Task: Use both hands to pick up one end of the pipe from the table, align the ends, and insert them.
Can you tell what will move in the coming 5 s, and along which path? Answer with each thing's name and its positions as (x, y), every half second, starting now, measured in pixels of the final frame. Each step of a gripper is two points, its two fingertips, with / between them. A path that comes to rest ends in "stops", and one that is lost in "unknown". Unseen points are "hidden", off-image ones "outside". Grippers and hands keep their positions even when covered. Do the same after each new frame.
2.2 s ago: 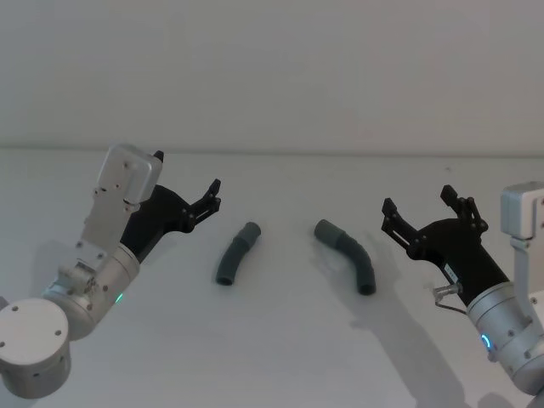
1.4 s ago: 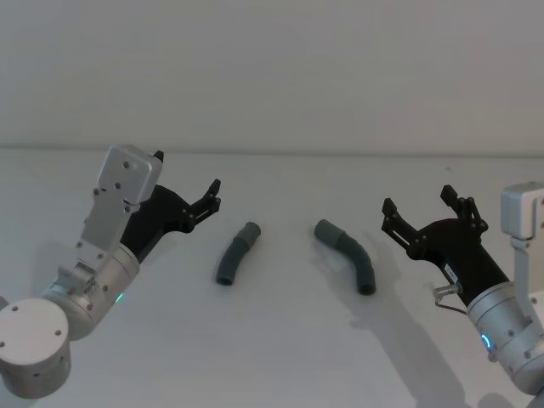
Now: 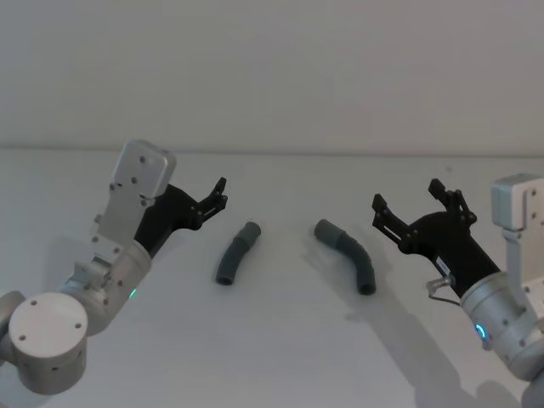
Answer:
robot's left gripper: (168, 154)/(222, 183) (184, 169)/(234, 196) (203, 180)/(248, 209) (212, 198)/(255, 225) (221, 211)/(262, 237) (226, 220)/(267, 246) (226, 227)/(267, 252) (224, 233)/(265, 258) (222, 236)/(263, 261) (224, 237)/(261, 260) (233, 243)/(251, 254)
robot's right gripper: (378, 196)/(433, 180) (351, 193)/(401, 172) (341, 200)/(388, 178) (334, 212)/(379, 190) (332, 224)/(375, 202) (332, 238)/(374, 216) (330, 250)/(371, 227) (327, 255)/(368, 231) (324, 255)/(365, 232) (325, 254)/(364, 233) (334, 248)/(354, 238)

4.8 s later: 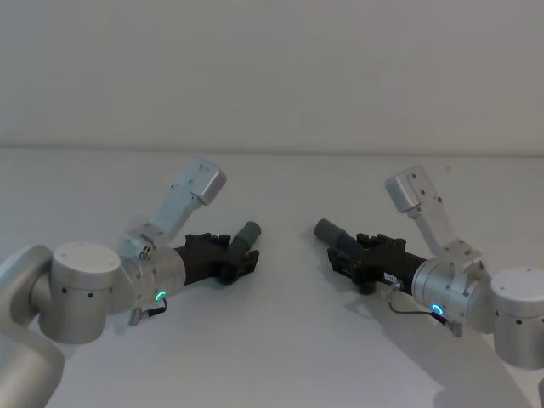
gray corrugated pipe with white connector: (239, 250) (240, 249) (240, 249) (238, 240) (240, 212) (248, 177) (246, 177) (245, 177) (243, 179) (241, 181) (240, 182)
gray corrugated pipe with wide socket: (350, 252) (344, 254) (346, 254) (346, 242) (348, 211) (355, 177) (377, 182) (398, 187) (391, 190) (384, 194) (374, 196)
robot's left gripper: (229, 240)/(256, 257) (235, 245)/(249, 253) (235, 245)/(248, 253) (234, 240)/(247, 248) (234, 206)/(246, 216) (247, 170)/(257, 184) (256, 160)/(262, 178) (249, 168)/(252, 187) (246, 171)/(249, 190) stops
robot's right gripper: (330, 251)/(358, 235) (341, 246)/(349, 241) (343, 245)/(349, 242) (342, 237)/(348, 234) (343, 203)/(349, 200) (352, 171)/(358, 167) (374, 159)/(379, 154) (392, 181)/(397, 175) (390, 209)/(393, 202) (382, 194)/(385, 187) (368, 197)/(372, 190)

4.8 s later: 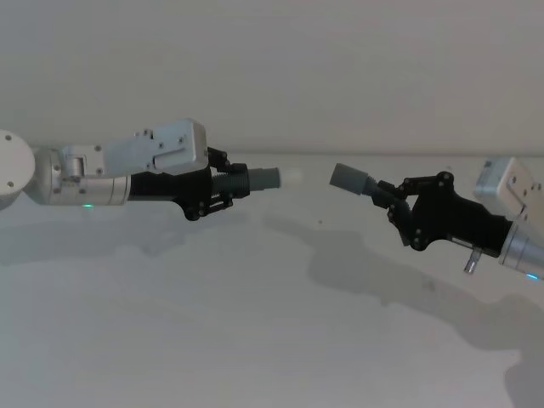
gray corrugated pipe with wide socket: (380, 196) (366, 196) (358, 196) (352, 196) (349, 196) (353, 198) (356, 199) (353, 198) (349, 193) (345, 188) (342, 186)
robot's right gripper: (375, 193)/(378, 186) (360, 197)/(364, 190) (350, 192)/(353, 185) (347, 194)/(350, 187) (343, 195)/(346, 188) (348, 199)/(351, 192) (349, 198)/(353, 191) (347, 198)/(350, 191) (342, 192)/(345, 185) (338, 187)/(341, 180) (333, 185)/(336, 178)

